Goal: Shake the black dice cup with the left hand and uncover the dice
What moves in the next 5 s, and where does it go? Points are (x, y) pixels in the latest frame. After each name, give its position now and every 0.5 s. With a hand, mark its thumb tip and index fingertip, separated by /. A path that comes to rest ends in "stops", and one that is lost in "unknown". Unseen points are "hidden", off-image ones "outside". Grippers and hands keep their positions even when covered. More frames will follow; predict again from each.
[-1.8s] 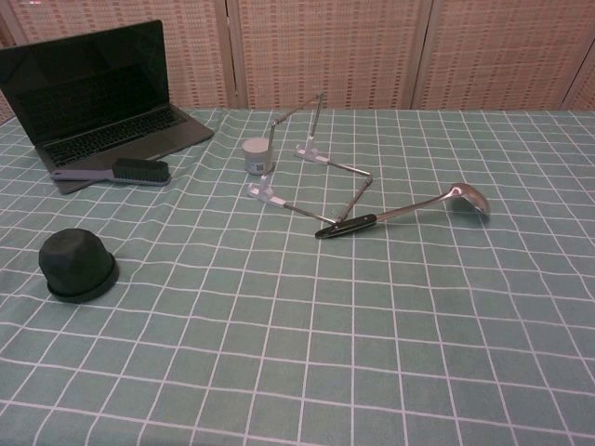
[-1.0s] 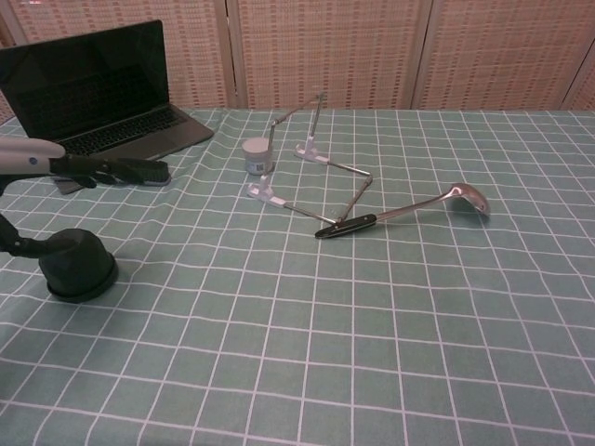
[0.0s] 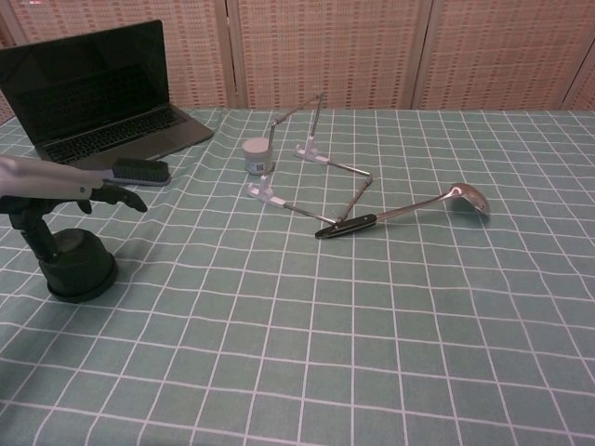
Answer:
black dice cup cover: (76, 262) (76, 262) (76, 262) (74, 264) (70, 265) (67, 264) (78, 239) (82, 165) (63, 140) (55, 203) (39, 215)
black round dice tray: (84, 276) (84, 276) (84, 276) (82, 278) (78, 280) (78, 279) (95, 254) (112, 174) (98, 146) (78, 216) (50, 227)
left robot hand: (84, 260)/(145, 209) (67, 273)/(135, 227) (61, 280)/(125, 236) (56, 283)/(111, 250) (48, 286)/(105, 252) (46, 286)/(103, 251) (62, 261)/(113, 223) (71, 182)/(111, 141) (54, 154)/(90, 113) (39, 222)/(91, 183) (19, 232)/(73, 196)

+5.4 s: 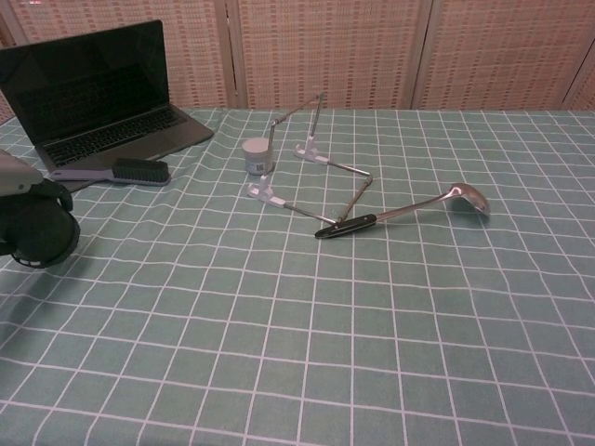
black dice cup cover: (37, 230) (67, 248) (80, 257) (86, 251) (88, 249) (89, 247) (89, 243) (89, 242) (92, 245) (89, 230) (49, 221)
black round dice tray: (46, 242) (79, 261) (88, 268) (94, 262) (95, 261) (97, 260) (98, 256) (97, 255) (98, 261) (104, 260) (104, 260)
left robot hand: (16, 248)/(70, 208) (51, 270)/(101, 231) (63, 280)/(117, 235) (70, 276)/(130, 222) (69, 273)/(128, 217) (69, 265)/(120, 219) (70, 262)/(115, 221) (69, 259)/(117, 215) (69, 258)/(124, 206) (67, 240)/(107, 200) (26, 230)/(66, 186)

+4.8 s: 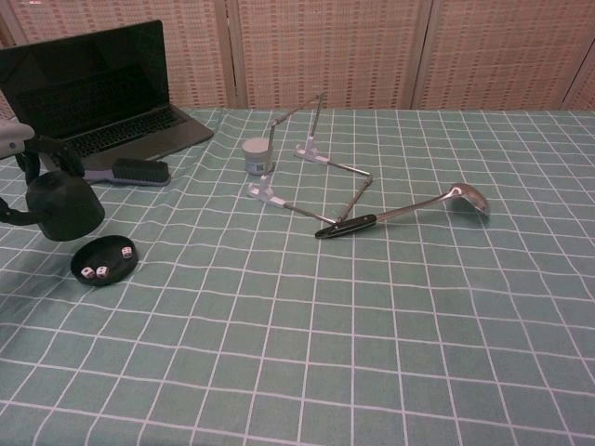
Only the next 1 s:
black dice cup cover: (64, 205) (26, 244) (29, 248)
left robot hand: (44, 216)/(80, 175) (0, 251)/(45, 203) outside

